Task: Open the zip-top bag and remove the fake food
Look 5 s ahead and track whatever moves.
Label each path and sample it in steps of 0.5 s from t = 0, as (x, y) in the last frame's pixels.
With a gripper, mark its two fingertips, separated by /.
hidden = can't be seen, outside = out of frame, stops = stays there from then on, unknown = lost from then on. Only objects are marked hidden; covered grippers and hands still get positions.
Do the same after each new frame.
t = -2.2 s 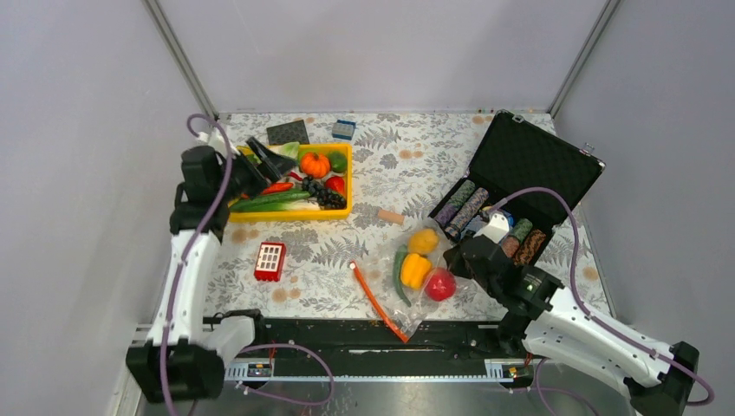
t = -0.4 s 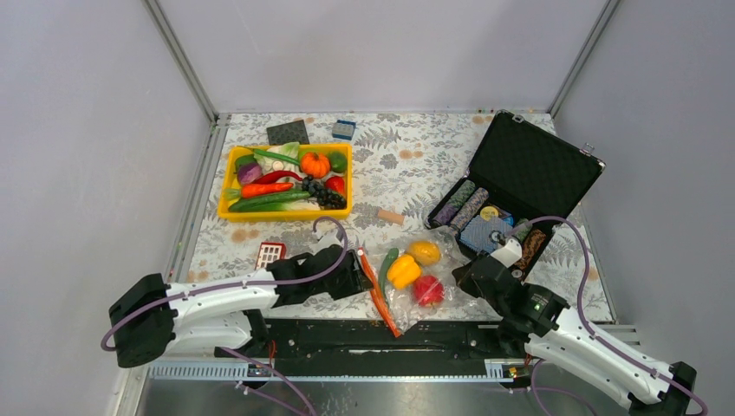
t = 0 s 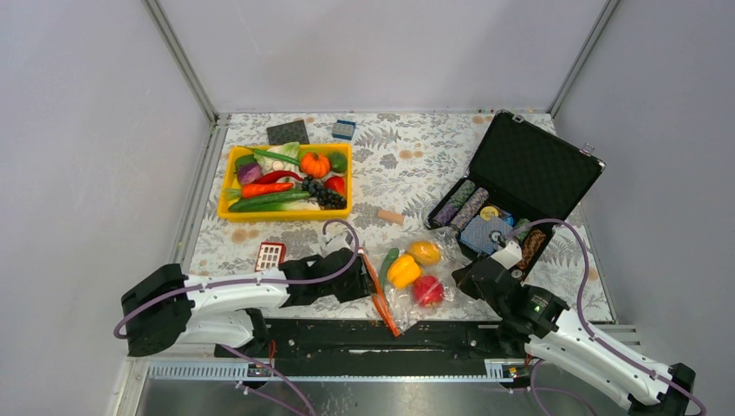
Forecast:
curved green cucumber: (386, 276) (386, 277) (386, 277) (386, 277) (386, 277) (386, 277) (387, 276) (375, 278) (344, 285) (314, 261) (287, 177)
robot's left gripper: (366, 293)/(378, 289) (377, 288)/(387, 285) (376, 281)/(385, 280) (374, 281)/(383, 280) (372, 284)/(381, 284) (378, 284)/(384, 284) (377, 282)/(382, 283) (364, 283)/(369, 284) (335, 295)/(340, 296) (307, 278)/(312, 277) (286, 190)/(291, 187)

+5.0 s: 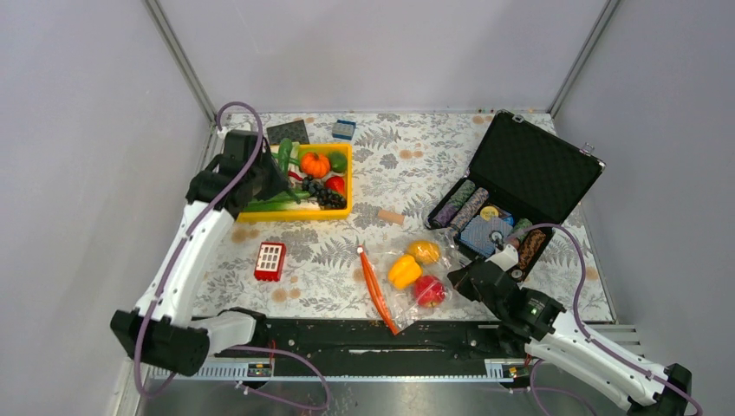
robot's left gripper: (285, 186)/(290, 183) (290, 180)/(295, 178) (289, 174)/(294, 173) (289, 177)/(296, 175) (286, 177)/(299, 173) (278, 174)/(293, 168) (324, 270)/(334, 267) (357, 286)/(365, 283) (370, 289)/(378, 287) (381, 282)/(393, 277) (387, 278)/(400, 276)

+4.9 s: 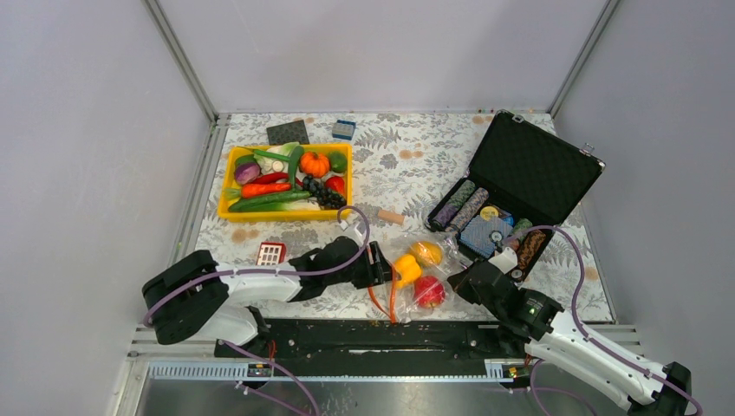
yellow bell pepper: (405, 270) (406, 269) (407, 269) (407, 268) (408, 268) (408, 268) (408, 268) (400, 277) (390, 290) stops
robot's left gripper: (386, 279)/(400, 276) (385, 266)/(402, 268) (384, 262)/(401, 269) (390, 265)/(407, 275) (384, 261)/(410, 277) (390, 263)/(416, 280) (391, 268)/(414, 284) (384, 272)/(404, 287) (360, 285)/(379, 303) (354, 274)/(373, 294) (355, 277)/(374, 297)

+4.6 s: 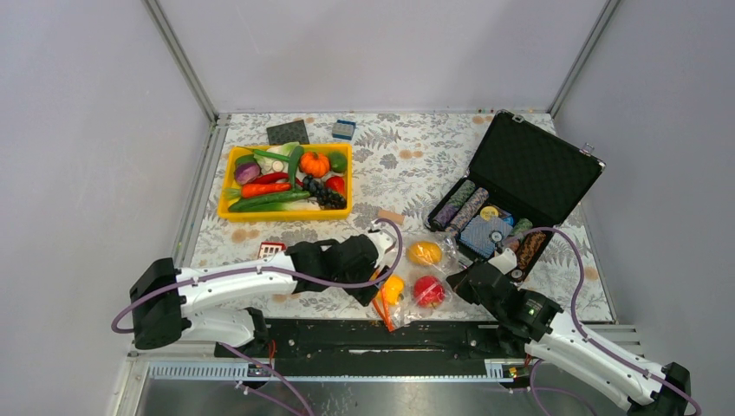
yellow bell pepper: (390, 290) (391, 290) (396, 285) (400, 284) (400, 283) (396, 282) (354, 276) (300, 211) (261, 179) (273, 173) (275, 169)
robot's left gripper: (355, 274)/(375, 293) (358, 275)/(378, 297) (375, 268)/(393, 295) (386, 269)/(402, 296) (390, 275)/(403, 297) (381, 276)/(394, 298) (345, 266)/(362, 287) (288, 202)/(315, 207) (251, 177)/(276, 170) (263, 175)/(286, 168) (265, 170)/(288, 164)

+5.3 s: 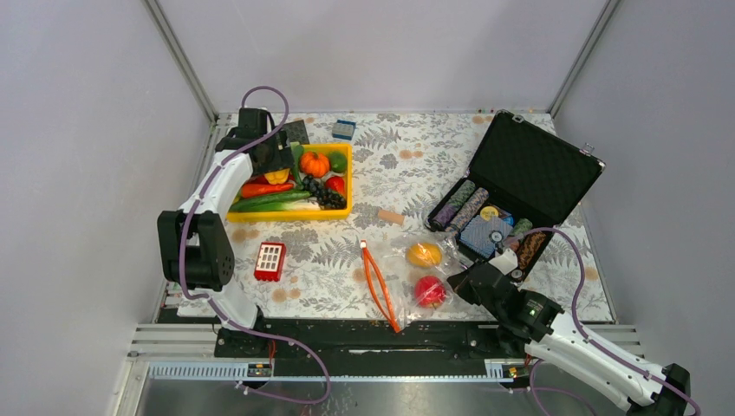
clear zip-top bag with orange zipper: (413, 280) (412, 279) (411, 278) (401, 272) (412, 260) (413, 268) (415, 271) stops
red apple: (430, 292) (429, 291) (428, 289) (411, 281) (399, 275) (393, 280) (393, 280) (394, 280) (395, 281) (395, 287) (395, 295)
yellow-orange mango: (424, 254) (422, 254) (421, 253) (406, 256) (393, 251) (392, 254) (392, 255) (393, 255) (393, 255) (392, 258) (392, 266)
robot's left gripper: (265, 171)/(290, 165) (262, 173)/(290, 166) (255, 166)/(286, 158) (288, 222)/(316, 213) (313, 250)/(335, 244) (338, 279)/(354, 277) (353, 290)/(367, 288) (364, 277)/(378, 277) (368, 275)/(383, 275) (378, 278)/(403, 281) (384, 285)/(413, 290)
robot's right gripper: (449, 279)/(449, 279) (449, 279)/(449, 279) (449, 279)/(449, 279) (437, 256)/(437, 256) (445, 248)/(445, 248) (450, 264)/(450, 264) (448, 271)/(448, 271) (447, 274)/(447, 274) (444, 276)/(444, 276) (438, 278)/(438, 278) (435, 279)/(435, 279)

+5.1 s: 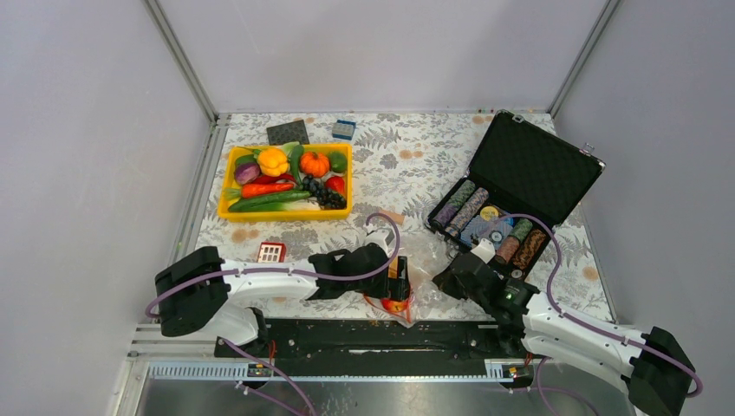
red apple: (395, 298) (392, 291) (389, 290) (366, 256) (331, 198) (303, 145) (320, 121) (258, 146) (237, 150) (234, 144) (230, 138)
robot's left gripper: (383, 288)/(412, 293) (379, 296)/(408, 304) (379, 298)/(405, 305) (348, 280)/(376, 285) (288, 208)/(317, 200) (289, 171)/(318, 166) (307, 125)/(335, 122) (265, 161)/(291, 151) (219, 185)/(240, 166) (208, 148)/(230, 130) (218, 150)/(240, 135)
robot's right gripper: (434, 279)/(434, 279) (434, 280)/(434, 280) (434, 279)/(434, 279) (447, 271)/(447, 271) stops

